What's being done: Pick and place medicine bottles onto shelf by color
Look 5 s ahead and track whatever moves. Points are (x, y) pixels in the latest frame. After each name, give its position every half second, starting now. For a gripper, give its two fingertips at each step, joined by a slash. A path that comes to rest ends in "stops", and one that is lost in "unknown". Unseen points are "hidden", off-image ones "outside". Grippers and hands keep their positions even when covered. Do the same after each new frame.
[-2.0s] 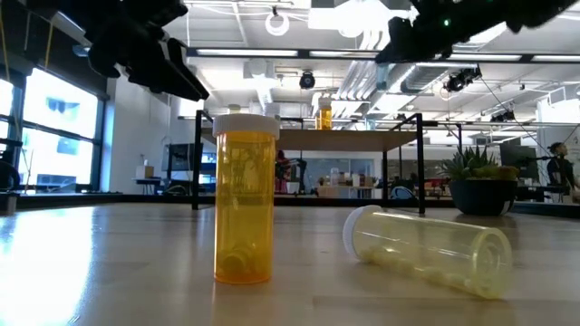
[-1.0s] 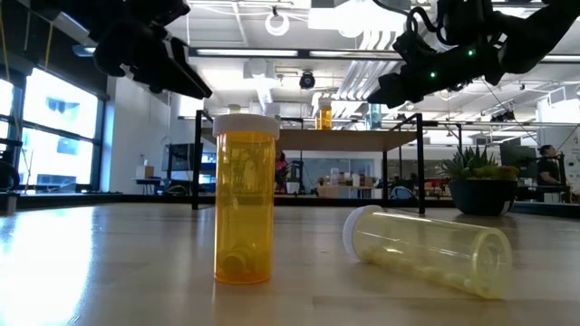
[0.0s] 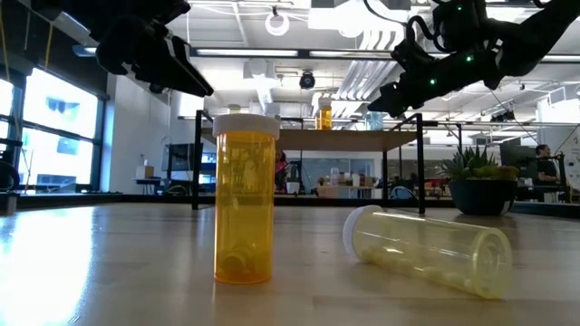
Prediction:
robot's left gripper: (212, 93)/(206, 95) (212, 93)/(206, 95) (209, 97)/(202, 99) (195, 90)/(183, 84) (98, 83)/(61, 51) outside outside outside outside outside outside
robot's right gripper: (367, 107)/(374, 104) (366, 104)/(373, 101) (369, 79)/(377, 77) (365, 47)/(369, 52) (374, 42)/(375, 52) (379, 34)/(379, 47) (380, 33)/(379, 46) (380, 31)/(379, 45) (384, 28)/(382, 42) (388, 18)/(386, 34) (388, 15)/(385, 31)

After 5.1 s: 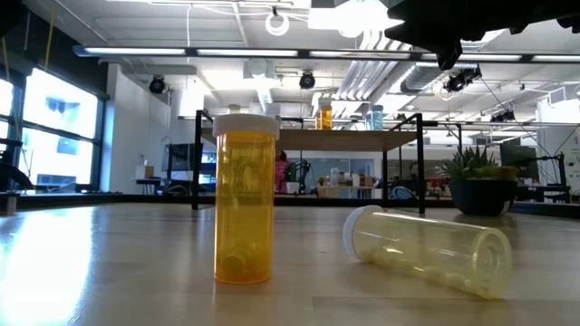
robot's left gripper: outside outside outside outside outside outside outside outside outside outside (104, 84)/(70, 63)
robot's right gripper: (388, 15)/(385, 31) (386, 22)/(385, 36) (386, 28)/(385, 42) (386, 28)/(386, 42) (387, 31)/(386, 45) (387, 32)/(386, 46) (387, 32)/(386, 46) (388, 30)/(386, 45) (388, 31)/(387, 46) (388, 32)/(387, 46) (390, 41)/(388, 54)

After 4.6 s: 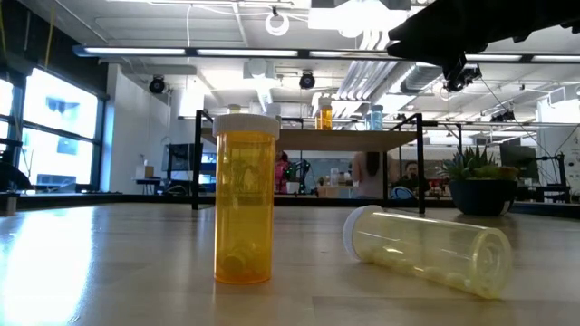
pink pill bottle: hidden hidden hidden (244, 87) (257, 95) (269, 103) (269, 112) stops
robot's left gripper: outside (147, 89)/(124, 73) (224, 104)/(218, 100) (249, 76)/(250, 73) (268, 80)/(271, 77) (272, 98)/(275, 95) (270, 107)/(274, 104) (269, 111)/(273, 108) stops
robot's right gripper: (389, 35)/(387, 49) (390, 43)/(389, 55) (389, 50)/(389, 60) (386, 45)/(388, 51) (384, 42)/(388, 45) (379, 59)/(385, 60) (379, 67)/(385, 67) stops

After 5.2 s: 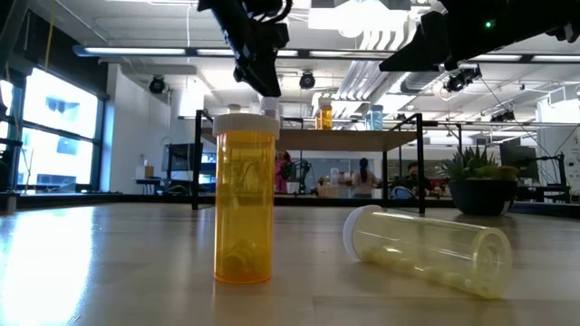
robot's left gripper: (273, 101)/(278, 97) (270, 84)/(273, 80) (255, 85)/(257, 80) (236, 91)/(238, 85) (221, 107)/(223, 101) (214, 102)/(215, 98) (212, 104)/(214, 100) stops
robot's right gripper: (379, 67)/(385, 68) (378, 63)/(384, 64) (362, 52)/(367, 54) (345, 29)/(349, 34) (313, 47)/(317, 49) (290, 94)/(294, 94) (285, 112)/(290, 111) (279, 107)/(283, 106) (282, 110)/(287, 110) (282, 108)/(287, 107) (282, 113)/(287, 111)

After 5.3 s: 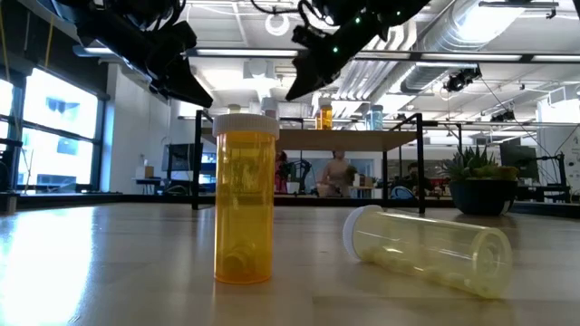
orange pill bottle: (245, 198) (245, 198) (245, 198) (245, 198) (245, 198) (245, 198) (245, 198) (243, 198) (230, 186) (200, 114) (225, 38)
robot's right gripper: (288, 99)/(293, 98) (302, 80)/(306, 81) (311, 65)/(312, 73) (294, 49)/(294, 65) (285, 31)/(278, 61) (258, 16)/(243, 67) (227, 103)/(219, 137) (244, 152)/(238, 169) (238, 150)/(235, 162) (188, 81)/(196, 96) (216, 5)/(222, 16)

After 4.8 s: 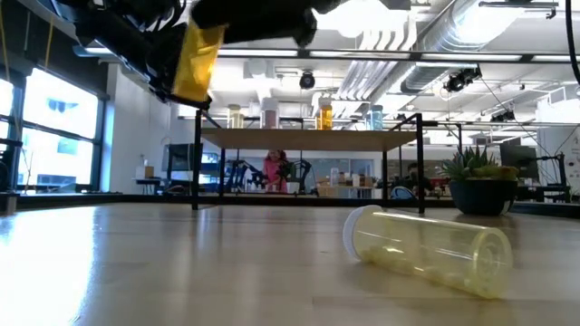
orange pill bottle: (198, 52) (266, 17) (314, 34) (334, 65) (330, 100) (330, 111) (346, 103) (349, 90) (332, 99) (331, 94) (326, 102)
robot's right gripper: (196, 25)/(204, 39) outside/(265, 5) (312, 15)/(317, 17) (330, 54)/(334, 57) (326, 87)/(330, 90) (325, 100)/(329, 103) (340, 93)/(343, 96) (346, 77)/(349, 80) (329, 86)/(334, 90) (328, 80)/(332, 85) (322, 92)/(327, 96)

